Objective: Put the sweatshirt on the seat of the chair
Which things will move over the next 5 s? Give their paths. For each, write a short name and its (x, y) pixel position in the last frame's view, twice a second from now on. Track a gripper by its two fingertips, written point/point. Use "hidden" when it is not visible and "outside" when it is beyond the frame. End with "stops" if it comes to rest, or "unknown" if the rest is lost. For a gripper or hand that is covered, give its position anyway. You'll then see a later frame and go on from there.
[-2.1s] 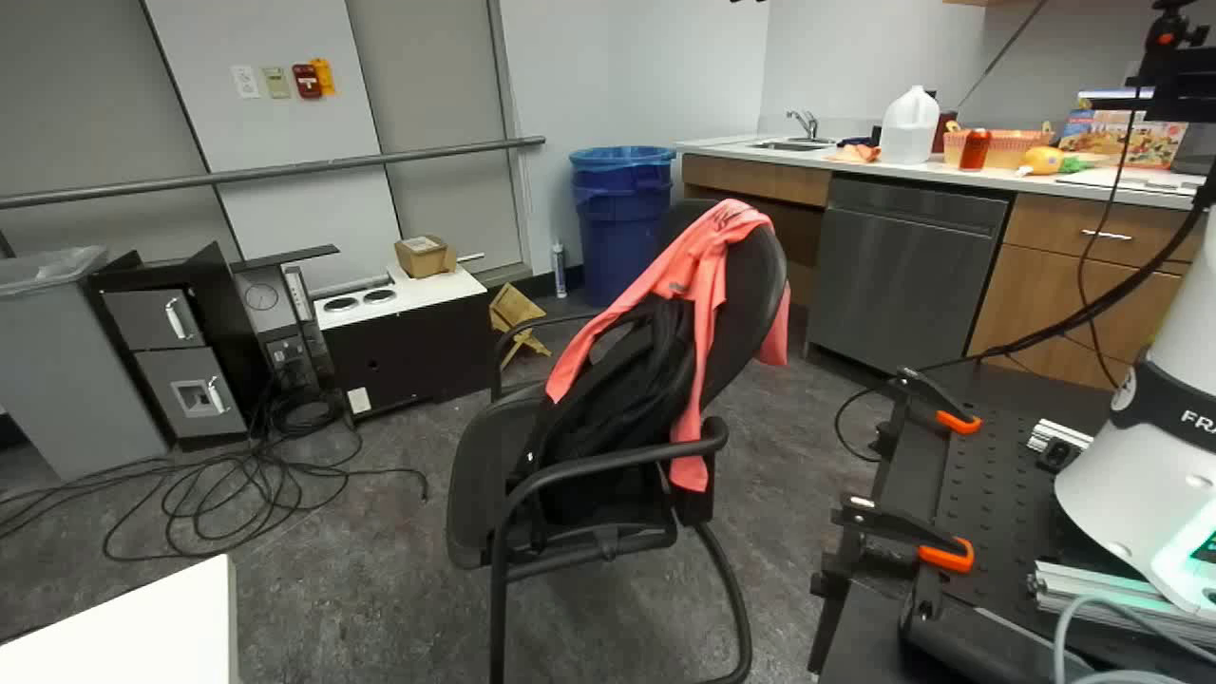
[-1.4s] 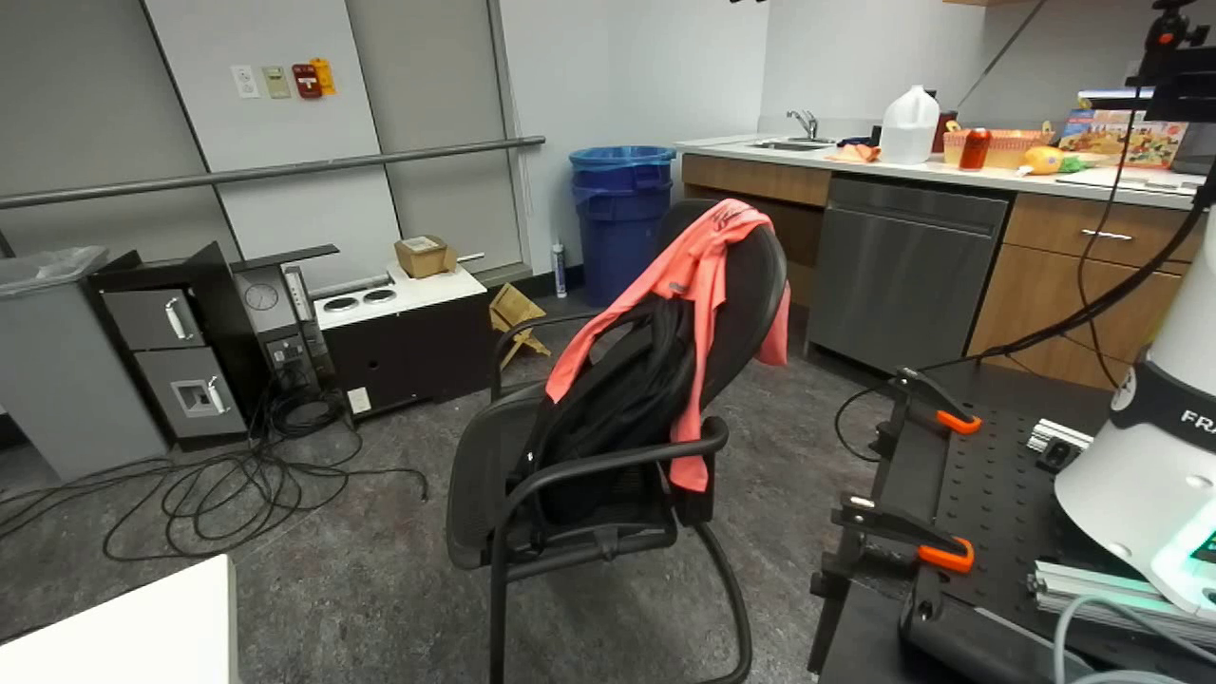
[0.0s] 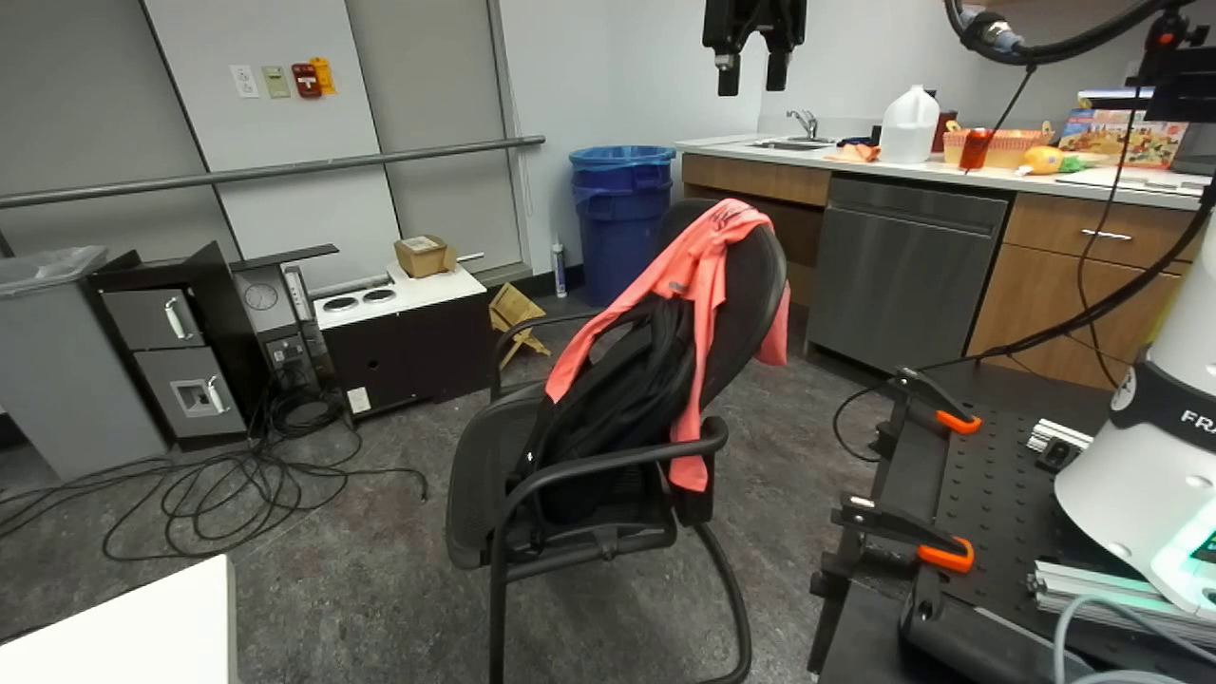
gripper: (774, 89)/(731, 95) (762, 121)/(715, 128) (760, 131)/(712, 140) (763, 131)/(717, 142) (756, 133)/(716, 153) (728, 159)/(693, 180) (719, 188)/(692, 214) (708, 205)/(690, 236) (713, 221)/(703, 254) (730, 212)/(726, 248) (726, 221)/(724, 237)

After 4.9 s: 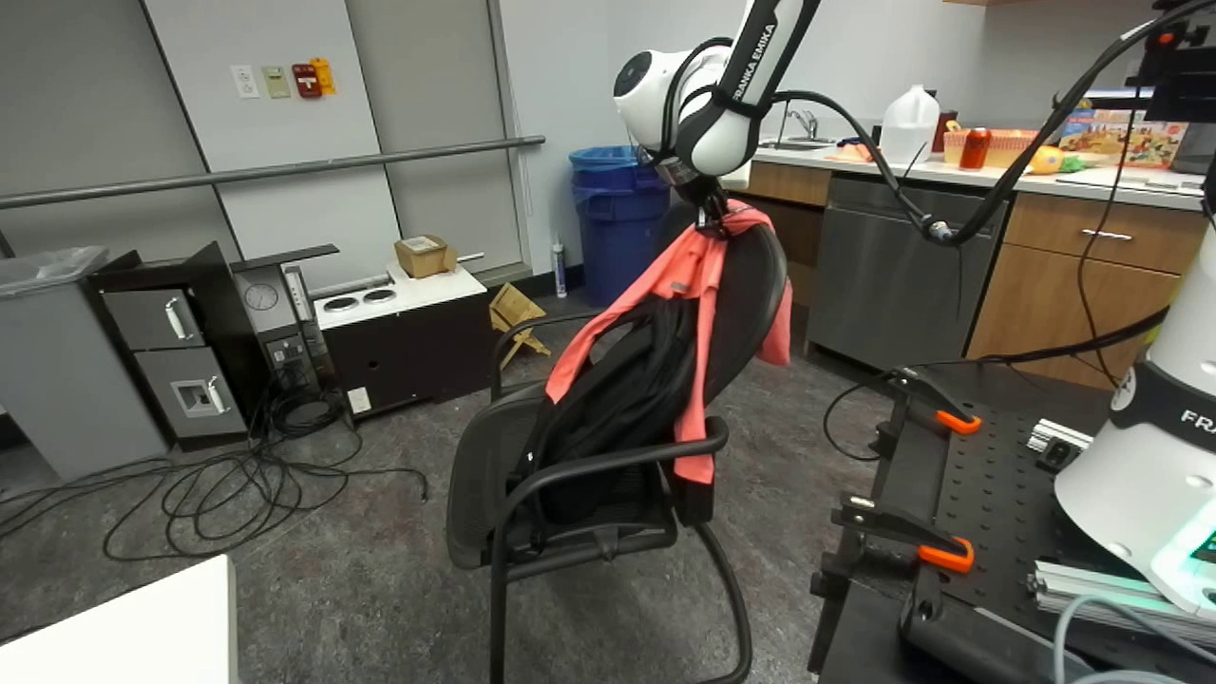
coral pink sweatshirt: (686, 291) (689, 280) (694, 239) (698, 195) (668, 168) (629, 146) (589, 131) (580, 195) (570, 321) (507, 421) (489, 430)
gripper: (726, 219)/(724, 238) (728, 208)/(728, 212) (730, 145)/(728, 150) (717, 86)/(714, 91) (688, 23)/(684, 27) outside outside (563, 12)/(557, 13) (584, 82)/(559, 89) (620, 99)/(575, 114) (638, 103)/(596, 121)

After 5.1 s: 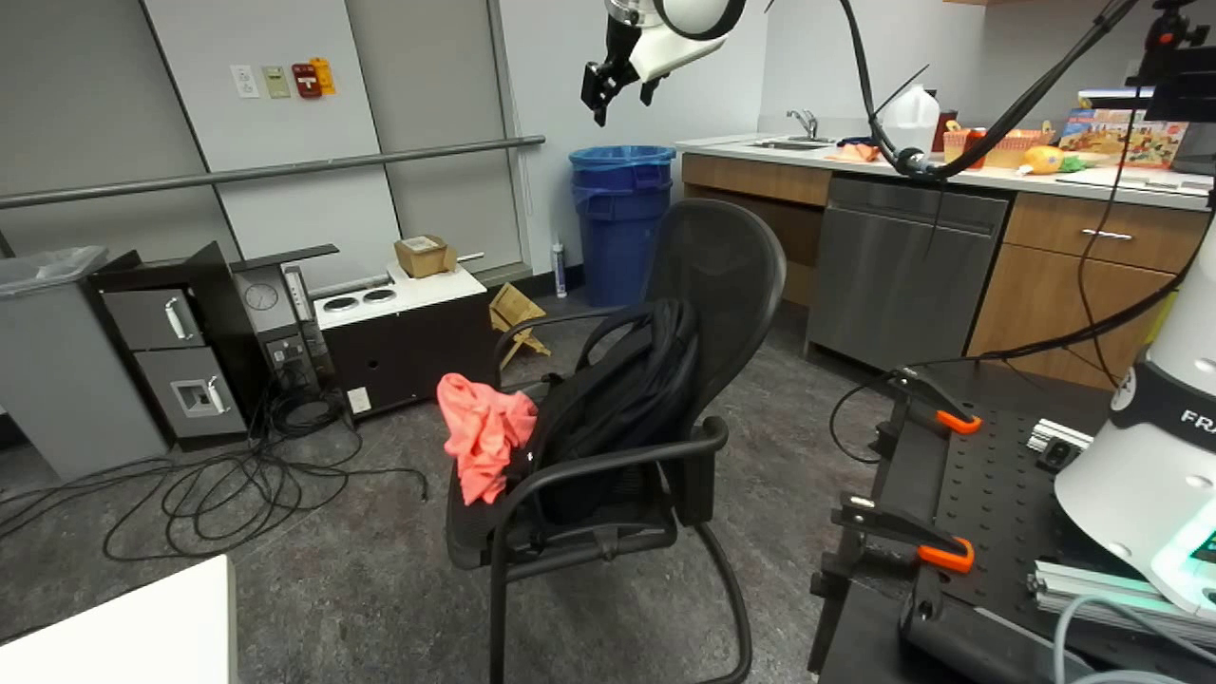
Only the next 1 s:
gripper: (642, 103)/(600, 122) (679, 101)/(639, 121) (681, 101)/(642, 121)

